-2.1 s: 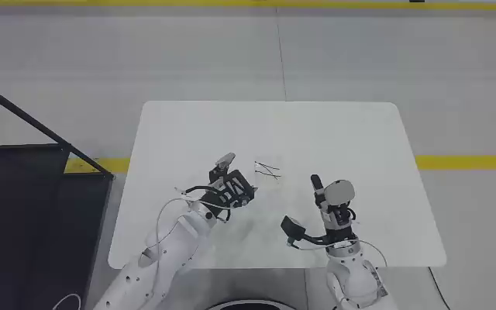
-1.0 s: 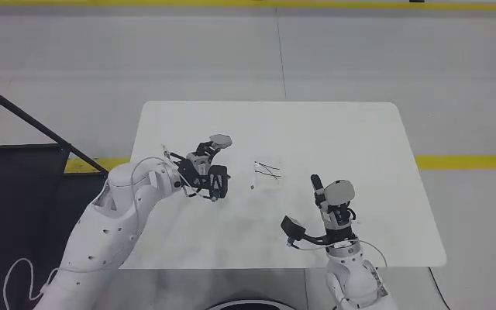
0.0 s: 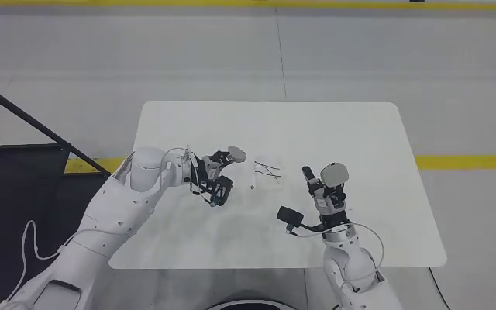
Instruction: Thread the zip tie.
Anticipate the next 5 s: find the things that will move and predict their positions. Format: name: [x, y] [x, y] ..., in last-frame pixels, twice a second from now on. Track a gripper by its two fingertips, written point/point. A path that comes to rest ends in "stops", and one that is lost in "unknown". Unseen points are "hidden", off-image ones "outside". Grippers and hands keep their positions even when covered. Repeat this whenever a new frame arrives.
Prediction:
left gripper: [245, 158]/[233, 182] [246, 161]/[234, 182] [248, 164]/[235, 183] [250, 168]/[239, 181] [253, 174]/[249, 177] [255, 172]/[251, 176] [256, 171]/[253, 174] [257, 171]/[254, 173] [257, 171]/[255, 173] [256, 171]/[255, 172] [254, 168]/[252, 170]
right gripper: [305, 167]/[333, 164] [300, 165]/[335, 159] [296, 164]/[337, 154] [292, 163]/[338, 150] stops

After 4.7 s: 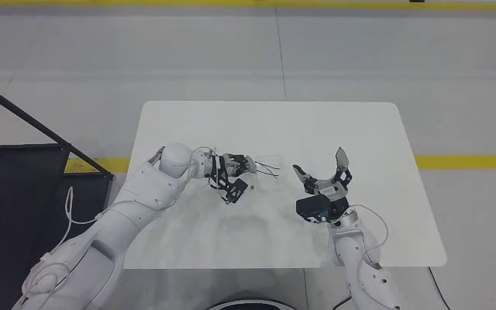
black zip tie: [265, 173] [262, 171] [250, 167] [246, 169] [249, 175] [249, 175] [258, 166] [261, 164] [265, 160] [269, 158] [272, 158]
left gripper: [256, 171]/[254, 172] [253, 167]/[251, 168] [237, 163]/[236, 165] [233, 164]/[232, 167] [236, 168]/[236, 171] [238, 165]/[237, 169] [231, 148]/[232, 155] [241, 145]/[242, 161] [240, 149]/[246, 164] [238, 150]/[246, 165] [221, 131]/[241, 160]
right gripper: [293, 165]/[340, 147] [291, 164]/[338, 145] [276, 186]/[319, 157] [264, 196]/[303, 168] [246, 188]/[263, 168] [252, 180]/[255, 173] [262, 171]/[263, 168] [264, 169]/[266, 165] [268, 167]/[270, 163] [271, 165]/[274, 162] [275, 165]/[277, 162]

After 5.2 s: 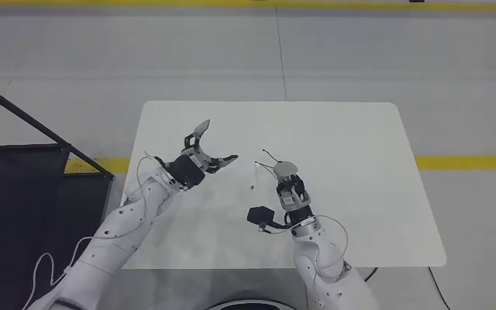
black zip tie: [274, 159] [278, 160] [271, 161] [265, 161] stops
left gripper: [210, 119]/[238, 157] [222, 134]/[240, 175] [240, 149]/[248, 180] [251, 154]/[254, 166] [255, 154]/[257, 160] [255, 154]/[257, 158] [258, 155]/[259, 158] stops
right gripper: [277, 165]/[279, 162] [281, 166]/[283, 163] [275, 168]/[276, 165] [268, 167]/[270, 164] stops

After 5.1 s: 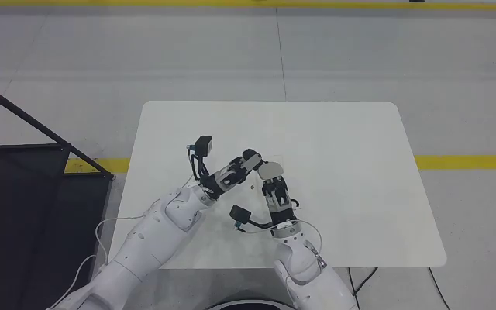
black zip tie: [263, 160] [262, 160] [254, 153] [238, 144] [227, 142] [220, 137] [213, 136] [207, 136] [201, 136] stops
left gripper: [260, 155]/[260, 157] [259, 154]/[260, 157] [250, 147]/[250, 149] [232, 138]/[233, 139] [224, 138]/[225, 139] [217, 133]/[218, 135] [211, 132]/[212, 134] [204, 132]/[205, 135] [198, 133]/[199, 135] stops
right gripper: [264, 165]/[266, 163] [263, 165]/[264, 163] [266, 166]/[275, 163] [272, 173]/[289, 165] [265, 183]/[276, 164] [255, 195]/[255, 162] [252, 193]/[255, 157] [250, 188]/[261, 152] [248, 182]/[266, 147] [238, 174]/[265, 144] [234, 172]/[263, 144]

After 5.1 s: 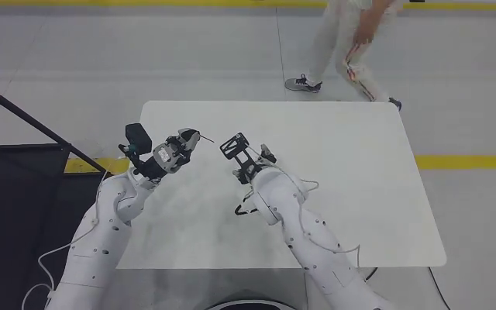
black zip tie: [201, 136] [201, 136] [201, 136] [201, 136] [201, 136] [201, 136] [205, 136] [213, 137] [220, 144] [230, 157] [238, 167]
black zip tie: hidden hidden hidden hidden hidden hidden hidden hidden [270, 168] [267, 171] [261, 185]
left gripper: [198, 133]/[199, 135] [198, 133]/[199, 135] [198, 133]/[199, 135] [198, 133]/[199, 135] [198, 133]/[199, 135] [198, 133]/[199, 135] [202, 132]/[203, 135] [211, 133]/[212, 135] [220, 140]/[220, 142] [231, 152]/[231, 154] [239, 161]/[239, 163]
right gripper: [233, 172]/[262, 144] [237, 177]/[257, 150] [242, 177]/[260, 154] [247, 177]/[262, 157] [252, 175]/[262, 161] [256, 169]/[260, 164] [262, 164]/[264, 162] [268, 165]/[271, 163] [268, 173]/[271, 172] [267, 181]/[269, 178] [266, 197]/[268, 196]

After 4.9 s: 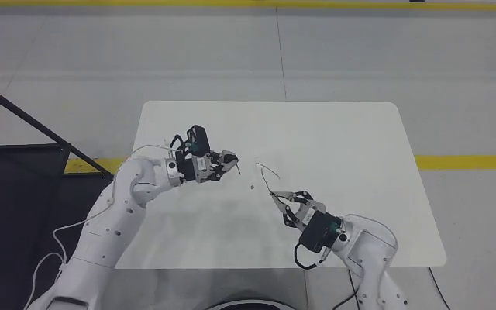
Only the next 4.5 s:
black zip tie: [236, 164] [246, 176] [248, 184] stops
black zip tie: [265, 181] [246, 198] [252, 195] [252, 194] stops
left gripper: [237, 159]/[237, 161] [247, 170]/[246, 172] [250, 176]/[250, 178] stops
right gripper: [270, 194]/[271, 192] [252, 212]/[253, 210] [257, 208]/[257, 206] [256, 206]/[257, 203] [256, 203]/[257, 201] [257, 201]/[259, 199] [259, 200]/[260, 198] [258, 201]/[260, 198] stops

